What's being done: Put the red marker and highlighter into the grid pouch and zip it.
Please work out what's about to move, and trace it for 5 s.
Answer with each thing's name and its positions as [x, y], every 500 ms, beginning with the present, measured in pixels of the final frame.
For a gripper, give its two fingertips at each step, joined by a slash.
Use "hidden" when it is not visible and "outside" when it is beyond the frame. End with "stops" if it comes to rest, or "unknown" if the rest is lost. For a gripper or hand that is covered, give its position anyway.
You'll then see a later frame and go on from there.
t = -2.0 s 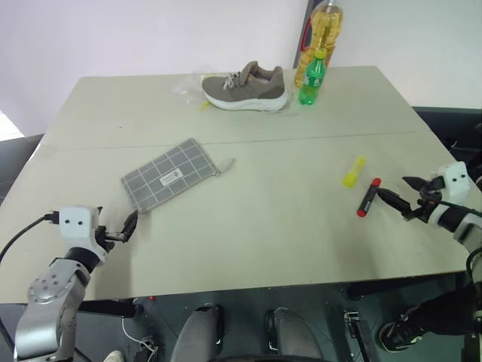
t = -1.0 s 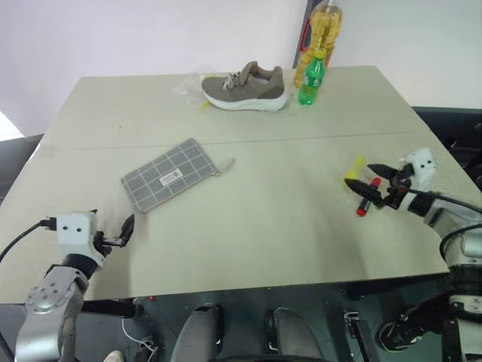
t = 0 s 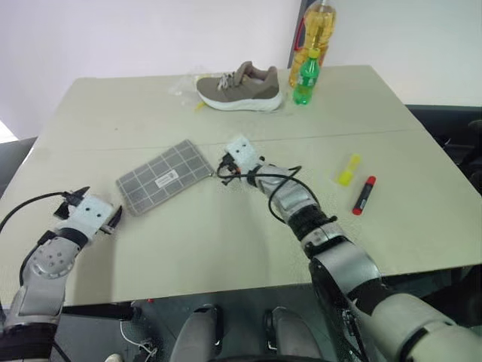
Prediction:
gray grid pouch: [165, 177] [167, 177] [174, 175] [177, 175] [178, 171] [182, 167] [200, 167] [215, 175] [230, 173] [243, 166] [266, 175]
left gripper: [90, 187]/[121, 205] [101, 183]/[132, 203] [122, 182]/[146, 206] [139, 182]/[156, 210] [155, 194]/[160, 206] [159, 195]/[160, 198] [164, 191]/[166, 193] [174, 191]/[176, 194] [188, 192]/[191, 195] [202, 192]/[205, 194] [221, 182]/[224, 184]
right gripper: [221, 165]/[224, 159] [206, 170]/[209, 164] [202, 171]/[206, 167] [203, 171]/[206, 167] [203, 173]/[206, 169] [210, 172]/[215, 168] [237, 165]/[246, 157] [260, 167]/[271, 152] [262, 165]/[271, 155] [259, 165]/[262, 162] [242, 181]/[244, 177]

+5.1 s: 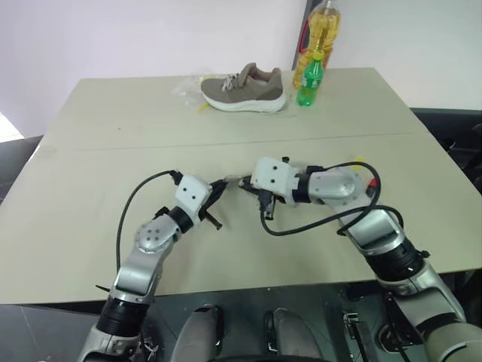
gray grid pouch: [270, 177] [264, 169] [252, 159] [250, 155] [258, 157] [264, 158] [261, 157] [266, 164] [274, 171] [276, 176] [268, 166]
red and black marker: [368, 198] [368, 198] [368, 198] [368, 198] [370, 199] [359, 180] [330, 154] [310, 167] [282, 176] [282, 179] hidden
left gripper: [225, 179]/[227, 182] [220, 174]/[223, 177] [211, 169]/[214, 171] [212, 170]/[215, 171] [218, 172]/[221, 174] [221, 170]/[224, 173] [217, 169]/[220, 172] [221, 176]/[224, 178] [230, 186]/[233, 189] [234, 186]/[237, 189] [223, 174]/[226, 176]
right gripper: [239, 184]/[240, 180] [268, 178]/[277, 167] [304, 168]/[323, 150] [342, 177]/[361, 152] [362, 195]/[377, 176] [357, 186]/[365, 181] [335, 162]/[340, 155] [312, 170]/[314, 164] [289, 176]/[291, 170] [270, 182]/[273, 173] [307, 182]/[316, 153]

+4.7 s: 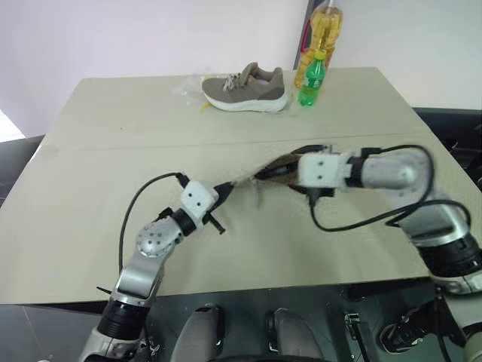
gray grid pouch: [275, 170] [264, 163] [261, 160] [261, 163] [265, 166] [273, 168] [276, 169] [279, 167] [284, 163] [293, 161] [297, 160]
yellow highlighter: hidden [356, 170] [354, 169] [334, 167] [311, 169] [292, 173] [283, 175] [286, 166] hidden hidden hidden
left gripper: [231, 182]/[233, 185] [218, 168]/[221, 170] [214, 165]/[217, 167] [215, 168]/[218, 171] [221, 174]/[224, 177] [230, 182]/[233, 185] [234, 186]/[237, 189] [234, 178]/[236, 180] [239, 154]/[242, 156] [246, 154]/[249, 157] [251, 155]/[254, 157]
right gripper: [287, 185]/[291, 152] [321, 179]/[333, 153] [341, 176]/[353, 164] [334, 178]/[342, 169] [317, 179]/[323, 167] [301, 179]/[304, 167] [295, 182]/[296, 157] [310, 169]/[316, 137] [270, 179]/[285, 158] [263, 182]/[279, 163] [262, 177]/[272, 167]

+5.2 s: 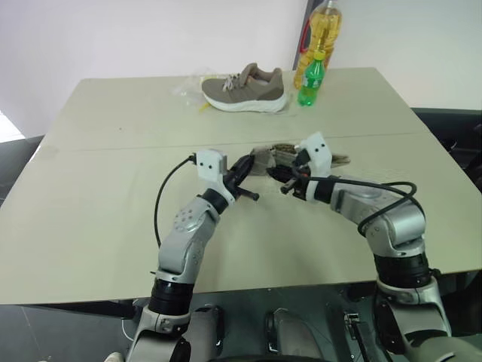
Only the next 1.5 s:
gray grid pouch: [297, 160] [267, 161] [257, 173] [252, 192]
left gripper: [252, 155]/[255, 157] [221, 156]/[224, 158] [195, 174]/[207, 178] [163, 204]/[188, 211]
right gripper: [267, 171]/[269, 168] [319, 157]/[322, 154] [327, 164]/[336, 155] [325, 179]/[344, 159]

